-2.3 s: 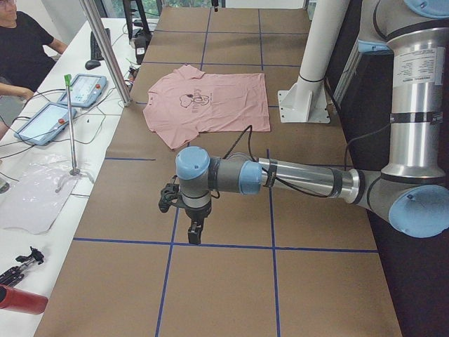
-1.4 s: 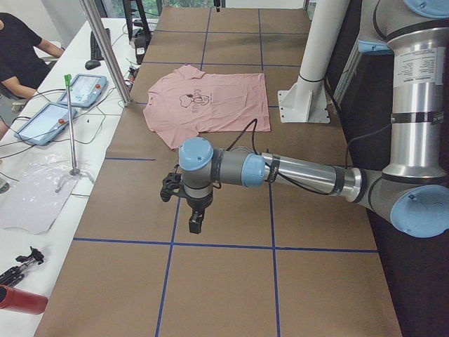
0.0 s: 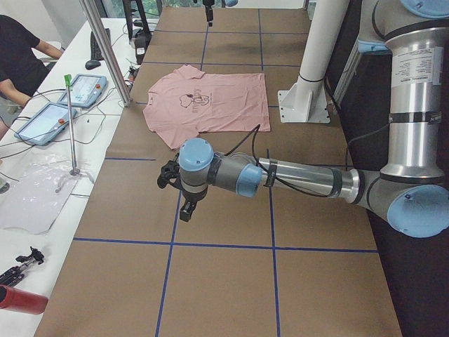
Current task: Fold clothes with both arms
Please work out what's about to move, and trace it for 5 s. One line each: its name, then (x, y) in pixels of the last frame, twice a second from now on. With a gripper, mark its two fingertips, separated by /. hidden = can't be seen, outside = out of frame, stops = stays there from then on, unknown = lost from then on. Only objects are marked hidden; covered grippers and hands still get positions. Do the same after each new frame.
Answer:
robot's left gripper: (187, 217)/(198, 195) (187, 215)/(198, 193) (186, 213)/(197, 191) (186, 211)/(197, 190) (185, 211)/(197, 190) (185, 211)/(197, 189) (186, 211)/(197, 189) (186, 211)/(198, 189) (186, 211)/(198, 189) (181, 193)/(189, 172) (171, 164)/(177, 146)
robot's right gripper: (202, 38)/(201, 33) (190, 57)/(193, 52) (183, 64)/(186, 58) (183, 65)/(185, 60) (185, 67)/(187, 62) (185, 66)/(186, 64) (183, 65)/(183, 65) (182, 74)/(183, 74) (179, 80)/(180, 79) (177, 81)/(179, 77) (175, 75)/(178, 67)

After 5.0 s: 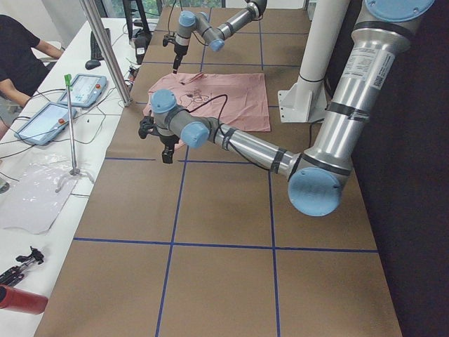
robot's left gripper: (170, 162)/(176, 144) (166, 155)/(170, 140) (171, 153)/(174, 140) (172, 153)/(174, 145) (173, 148)/(173, 147) (175, 130)/(175, 130) (174, 117)/(174, 117) (173, 116)/(173, 116) (172, 114)/(172, 114) (176, 110)/(175, 102) (194, 107)/(194, 94)
robot's right gripper: (175, 74)/(178, 66) (181, 59)/(185, 53) (184, 56)/(187, 51) (185, 56)/(188, 51) (185, 56)/(188, 51) (185, 57)/(188, 51) (186, 57)/(188, 52) (186, 58)/(189, 52) (186, 58)/(189, 52) (187, 59)/(191, 54) (216, 70)/(221, 66)

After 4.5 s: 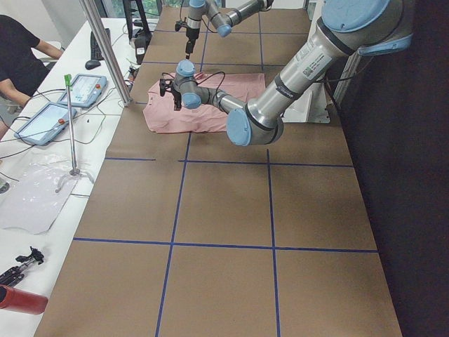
robot's left gripper: (176, 110)/(175, 102) (194, 107)/(194, 94) (198, 107)/(198, 94) (198, 107)/(198, 94) (198, 108)/(198, 95) (198, 108)/(198, 95) (199, 109)/(199, 96) (224, 110)/(222, 97) (258, 123)/(254, 113) (272, 131)/(267, 122) (273, 132)/(268, 124)
robot's right gripper: (187, 59)/(191, 54) (216, 70)/(221, 66) (246, 73)/(251, 68) (256, 76)/(261, 72) (257, 76)/(262, 72) (261, 77)/(263, 74) (262, 75)/(262, 75) stops

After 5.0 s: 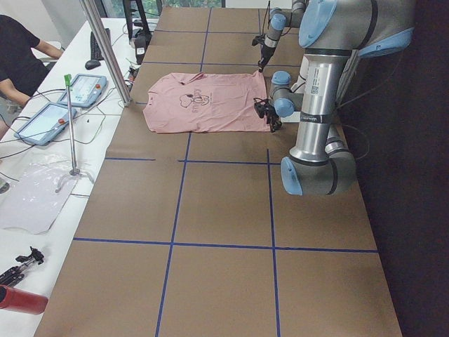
robot's left gripper: (273, 132)/(268, 124) (271, 132)/(268, 125) (270, 131)/(268, 127) (270, 131)/(268, 128) (269, 129)/(269, 129) (269, 124)/(269, 124) (271, 118)/(271, 118) (277, 109)/(277, 109) (257, 104)/(257, 104) (217, 104)/(216, 104) (191, 101)/(191, 101)
robot's right gripper: (260, 72)/(260, 72) (260, 72)/(260, 72) (259, 72)/(259, 72) (259, 71)/(259, 71) (259, 71)/(259, 71) (259, 69)/(259, 69) (262, 65)/(262, 65) (272, 56)/(272, 56) (256, 53)/(256, 53) (222, 51)/(222, 51) (201, 50)/(201, 50)

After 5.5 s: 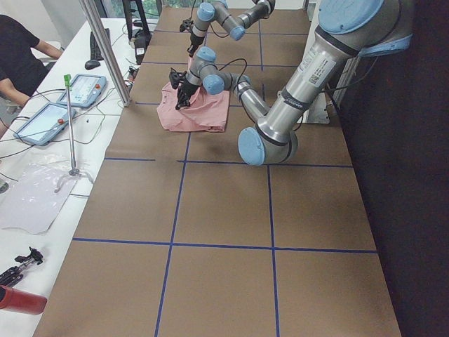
pink printed T-shirt: (194, 104) (192, 104) (189, 105) (189, 105) (189, 105) (189, 105) (189, 105) (189, 105) (191, 103) (195, 101) (203, 98)
robot's left gripper: (175, 112)/(175, 112) (169, 123)/(169, 123) (164, 124)/(164, 124) (161, 125)/(161, 124) (162, 123)/(162, 120) (168, 119)/(168, 116) stops
robot's right gripper: (189, 60)/(189, 60) (183, 67)/(184, 67) (181, 69)/(181, 69) (178, 72)/(180, 70) (179, 69)/(186, 62) (203, 66)/(210, 62) (216, 74)/(221, 70) (220, 78)/(225, 74) (222, 77)/(222, 76) (221, 75)/(222, 75) (240, 67)/(240, 67)

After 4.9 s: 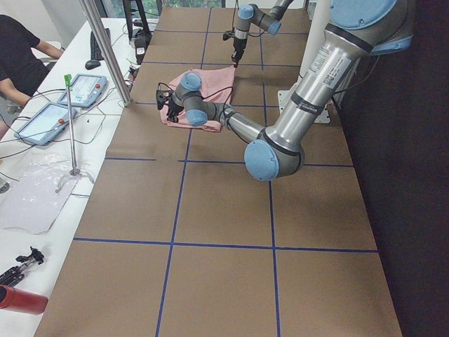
pink printed T-shirt: (198, 99) (229, 91) (241, 88) (242, 89) (244, 90) (244, 90) (244, 90) (244, 90) (234, 95) (220, 102) (206, 110)
robot's left gripper: (169, 120)/(168, 116) (176, 114)/(175, 110) (199, 114)/(197, 106) (234, 116)/(231, 109) (244, 119)/(241, 112) (242, 120)/(239, 114) (240, 123)/(237, 117) (237, 121)/(236, 118) (228, 119)/(227, 119) (192, 116)/(192, 116) (160, 119)/(160, 119)
robot's right gripper: (233, 68)/(233, 68) (279, 66)/(279, 66) (286, 68)/(288, 64) (259, 62)/(266, 58) (247, 59)/(253, 55) (246, 59)/(252, 55) (246, 59)/(252, 56) (246, 59)/(252, 55) (245, 59)/(252, 56) (244, 59)/(251, 55) (242, 58)/(249, 55)

